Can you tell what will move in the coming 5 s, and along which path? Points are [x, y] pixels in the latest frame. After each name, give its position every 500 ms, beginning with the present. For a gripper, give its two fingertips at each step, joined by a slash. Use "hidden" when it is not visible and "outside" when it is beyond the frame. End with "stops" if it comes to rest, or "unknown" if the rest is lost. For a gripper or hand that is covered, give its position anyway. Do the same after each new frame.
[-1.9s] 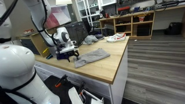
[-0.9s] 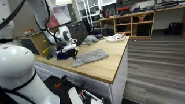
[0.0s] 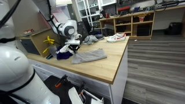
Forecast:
grey cloth: [89, 57] [89, 56] [90, 55] [91, 55] [93, 54] [95, 54] stops
gripper: [75, 53]/[75, 53] [78, 50]/[78, 50] [82, 48]/[81, 48] [86, 47]/[85, 47] [93, 46]/[93, 46] [97, 45]/[96, 45] [97, 45]/[97, 45] [101, 42]/[97, 44] [94, 42]/[87, 44] [92, 48]/[85, 49] [92, 51]/[86, 52]

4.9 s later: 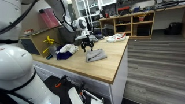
gripper: [92, 51]/[85, 52] [93, 53]/[88, 53] [92, 53]/[91, 53] [92, 50]/[92, 50] [93, 51]/[93, 51] [97, 50]/[97, 50] [99, 48]/[99, 48] [101, 44]/[101, 44] [100, 43]/[100, 43] [101, 50]/[101, 50] [103, 55]/[102, 55]

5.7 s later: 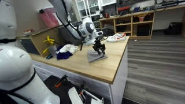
gripper: [104, 54]/[100, 54] [103, 45]/[96, 46] [100, 45]/[93, 46] [101, 47]/[95, 47] [101, 49]/[96, 48] [100, 50]/[98, 50] [98, 50]/[98, 50] [100, 50]/[96, 50] [100, 51]/[97, 51] [98, 50]/[98, 50] [100, 47]/[99, 47]

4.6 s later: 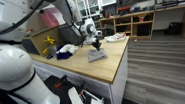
gripper: [99, 50]/[98, 50] [100, 47]/[100, 47] [101, 46]/[101, 46] [100, 45]/[100, 45] [100, 44]/[96, 45] [99, 44]/[93, 46] [97, 48]/[91, 49] [94, 51]/[92, 51] [92, 55]/[92, 55] [93, 58]/[93, 58] [88, 58]/[88, 58]

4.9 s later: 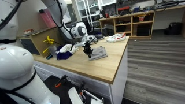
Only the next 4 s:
grey cloth: [98, 53] [90, 54] stops
gripper: [90, 58]/[90, 58] [81, 57]/[81, 57] [80, 55]/[78, 55] [83, 49]/[78, 49] [84, 46]/[78, 45] [85, 40]/[77, 40] [83, 36]/[76, 36] [83, 31]/[75, 31] [83, 26]/[75, 27]

